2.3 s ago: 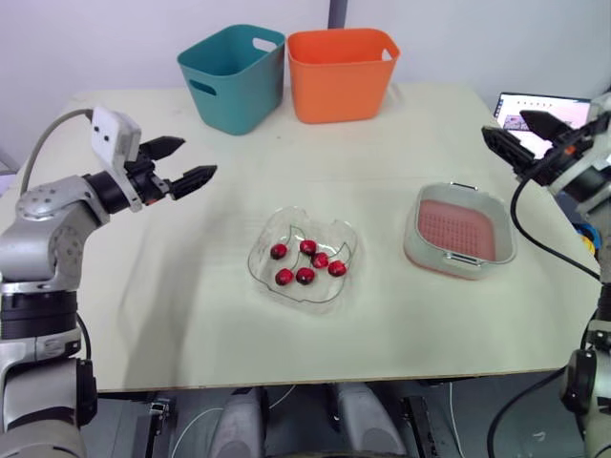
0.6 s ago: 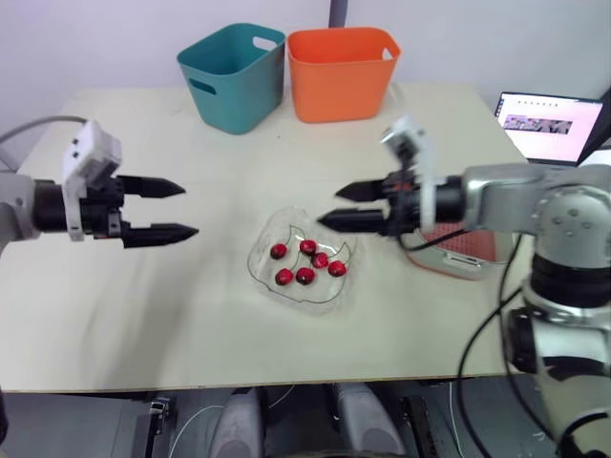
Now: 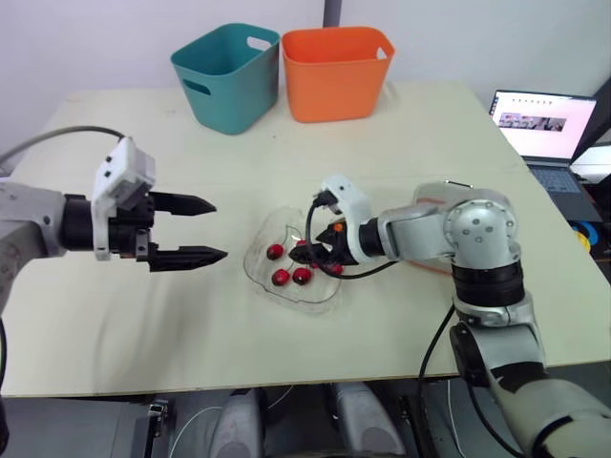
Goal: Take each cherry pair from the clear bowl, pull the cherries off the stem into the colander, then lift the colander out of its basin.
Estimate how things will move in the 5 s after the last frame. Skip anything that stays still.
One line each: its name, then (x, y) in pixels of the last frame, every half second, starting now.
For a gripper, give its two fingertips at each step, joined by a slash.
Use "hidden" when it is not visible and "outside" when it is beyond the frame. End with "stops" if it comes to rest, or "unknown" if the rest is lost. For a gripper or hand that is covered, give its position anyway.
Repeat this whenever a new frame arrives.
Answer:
red cherry: (304, 248) (301, 247) (298, 245) (295, 244) (292, 242) (300, 218) (309, 166) (299, 149) (297, 147) (294, 145) (292, 144)
red cherry: (275, 252) (273, 254) (271, 256) (269, 258) (269, 260) (274, 234) (283, 189) (264, 164) (263, 165) (260, 163) (257, 160)
green forked cherry stem: (291, 234) (287, 234) (282, 235) (278, 236) (275, 236) (281, 210) (288, 156) (278, 133) (278, 131) (275, 130) (274, 128)
left gripper: (217, 209)/(228, 254) (218, 212)/(229, 256) (219, 216)/(231, 258) (220, 221)/(232, 262) (219, 219)/(231, 260) (220, 185)/(233, 224) (236, 114)/(248, 147) (267, 115)/(278, 141) (282, 118)/(285, 123) stops
right gripper: (288, 254)/(314, 238) (288, 256)/(310, 238) (287, 259)/(306, 239) (282, 254)/(299, 238) (280, 246)/(296, 236) (293, 222)/(305, 212) (306, 173)/(316, 159) (295, 156)/(306, 142) (292, 154)/(305, 141) (289, 155)/(315, 139) (291, 165)/(319, 145)

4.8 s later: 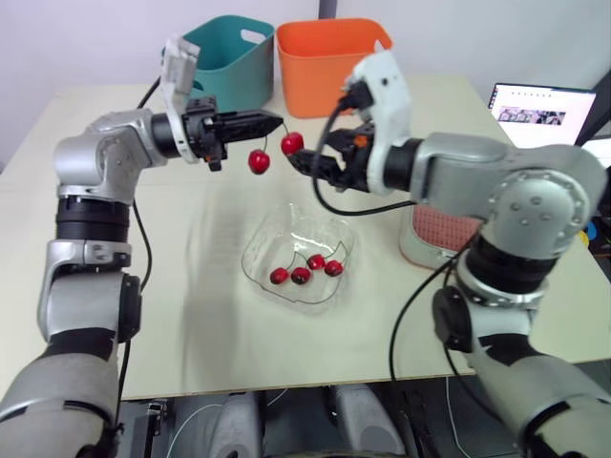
red cherry: (292, 144) (296, 143) (318, 145) (360, 156) (402, 166) (455, 192) (445, 232) hidden hidden hidden hidden
red cherry: (259, 161) (259, 159) (277, 163) (275, 167) (274, 171) (276, 176) (278, 174) (281, 170) (286, 172) (298, 174) (339, 177)
green forked cherry stem: (274, 129) (277, 127) (298, 129) (296, 135) (294, 142) (296, 148) (299, 147) (303, 143) (307, 145) (310, 148) (303, 151)
left gripper: (281, 117)/(284, 121) (285, 114)/(288, 118) (305, 116)/(308, 120) (303, 122)/(306, 126) (300, 128)/(303, 133) (301, 135)/(305, 139) (304, 133)/(308, 137) (308, 127)/(311, 132) (313, 130)/(317, 135) (316, 132)/(320, 137) (311, 133)/(314, 138)
right gripper: (286, 156)/(322, 137) (293, 170)/(315, 150) (284, 156)/(305, 135) (331, 164)/(349, 148) (377, 172)/(393, 160) (436, 190)/(454, 180) (426, 209)/(450, 192) (343, 198)/(364, 175) (300, 188)/(320, 170) (274, 181)/(293, 167) (316, 182)/(333, 170)

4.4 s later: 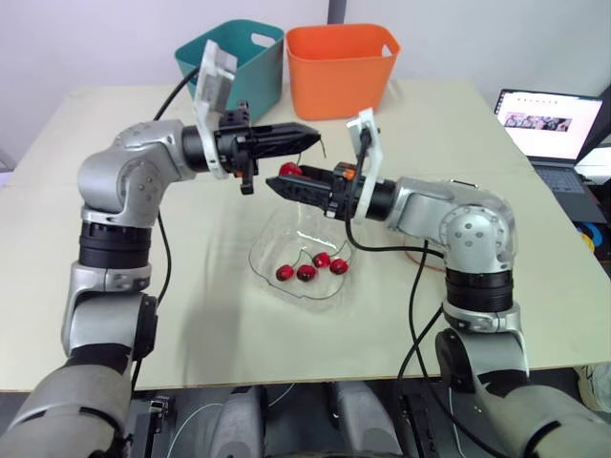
red cherry: (290, 174) (331, 176) (371, 178) (475, 202) (462, 239) (460, 239) hidden hidden (468, 244) hidden hidden
green forked cherry stem: (311, 147) (304, 151) (298, 154) (292, 161) (290, 163) (214, 170) (189, 224) (184, 244) (175, 246) (173, 247) hidden
left gripper: (317, 132)/(321, 136) (312, 133)/(315, 138) (307, 134)/(310, 139) (302, 142)/(305, 146) (299, 146)/(302, 150) (217, 153)/(220, 156) (189, 204)/(192, 207) (152, 197)/(164, 206) (213, 195)/(223, 230) (239, 214)/(245, 257) (238, 230)/(242, 275)
right gripper: (265, 180)/(284, 167) (308, 182)/(325, 169) (350, 183)/(366, 172) (453, 204)/(470, 196) (457, 222)/(488, 209) (359, 198)/(378, 166) (294, 244)/(309, 204) (296, 245)/(311, 206) (313, 238)/(330, 211) (301, 268)/(312, 246) (298, 279)/(308, 259)

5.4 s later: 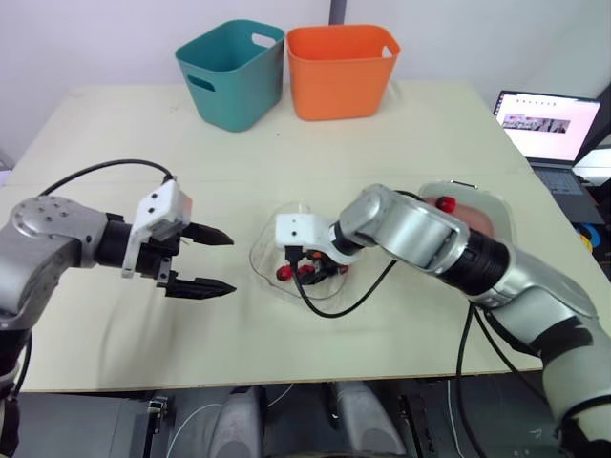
red cherry: (305, 273) (305, 273) (307, 271) hidden hidden hidden hidden (292, 187) (293, 175) (297, 164) (303, 164)
red cherry: (284, 273) (284, 273) (285, 272) (283, 261) (284, 235) (278, 215) (272, 204) (268, 193) (267, 176) (270, 165) (275, 167)
green forked cherry stem: hidden hidden hidden hidden hidden (295, 184) (292, 181) (287, 169) (288, 150) (293, 139) (298, 140)
left gripper: (235, 242)/(237, 288) (238, 239)/(240, 285) (240, 236)/(244, 282) (246, 213)/(254, 254) (263, 175)/(275, 206) (282, 163)/(292, 184) (298, 161)/(305, 171) (301, 152)/(304, 156) (303, 131)/(306, 135) (310, 118)/(314, 123) (315, 120)/(319, 124)
right gripper: (299, 281)/(309, 263) (305, 284)/(302, 267) (309, 281)/(301, 266) (308, 262)/(302, 249) (310, 232)/(305, 219) (306, 216)/(301, 202) (301, 208)/(296, 194) (287, 214)/(300, 188) (294, 194)/(317, 167) (295, 170)/(321, 151) (278, 174)/(303, 159)

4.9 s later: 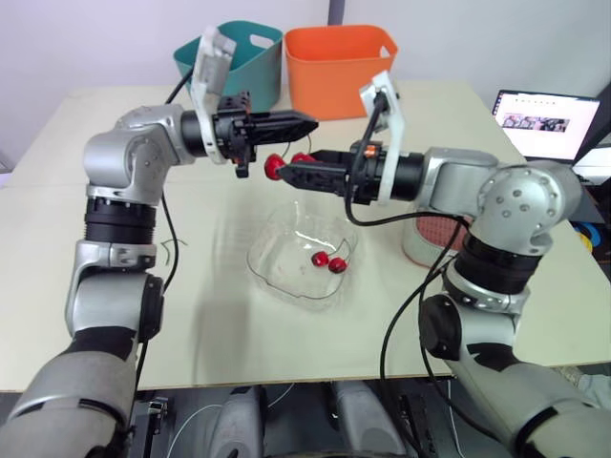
red cherry: (303, 164) (303, 164) (303, 164) (304, 164) (305, 163) (308, 161) (339, 166) (382, 180) (415, 205) (448, 229) hidden
right gripper: (277, 172)/(304, 156) (284, 183)/(301, 173) (290, 191)/(302, 183) (286, 182)/(304, 172) (283, 169)/(300, 160) (286, 164)/(299, 157) (318, 168)/(331, 160) (347, 173)/(361, 165) (346, 176)/(362, 167) (346, 180)/(363, 169) (322, 178)/(339, 169)

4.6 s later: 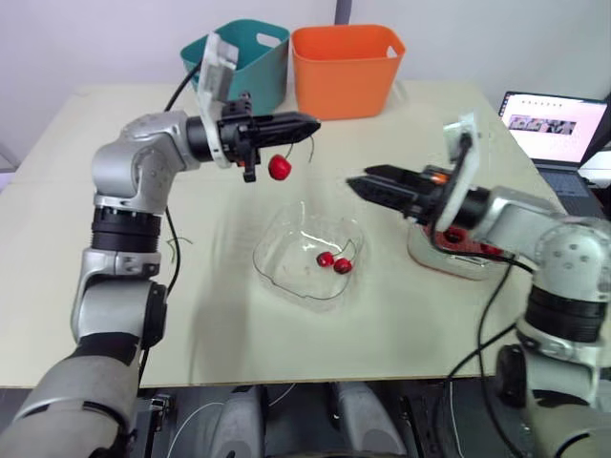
red cherry: (454, 234) hidden hidden hidden hidden (452, 228) (444, 230) hidden hidden hidden (435, 234)
red cherry: (280, 167) (284, 168) (289, 170) (318, 176) (386, 188) (454, 200) hidden hidden hidden hidden hidden
green forked cherry stem: (301, 144) (306, 147) (310, 151) (310, 155) (301, 162) (293, 168) (288, 171) (219, 199) (198, 224) (212, 238) (214, 238)
left gripper: (317, 120)/(321, 125) (323, 123)/(327, 128) (329, 125)/(333, 130) (329, 130)/(333, 135) (320, 138)/(324, 143) (311, 147)/(315, 150) (307, 150)/(310, 154) (232, 177)/(236, 181) (205, 206)/(209, 208) (206, 200)/(213, 205) (176, 175)/(192, 191)
right gripper: (346, 180)/(363, 170) (317, 177)/(333, 168) (288, 174)/(303, 167) (297, 178)/(312, 171) (366, 190)/(380, 182) (434, 203)/(449, 194) (460, 213)/(491, 197) (355, 218)/(375, 183) (277, 262)/(288, 213) (279, 262)/(291, 213) (333, 219)/(351, 183)

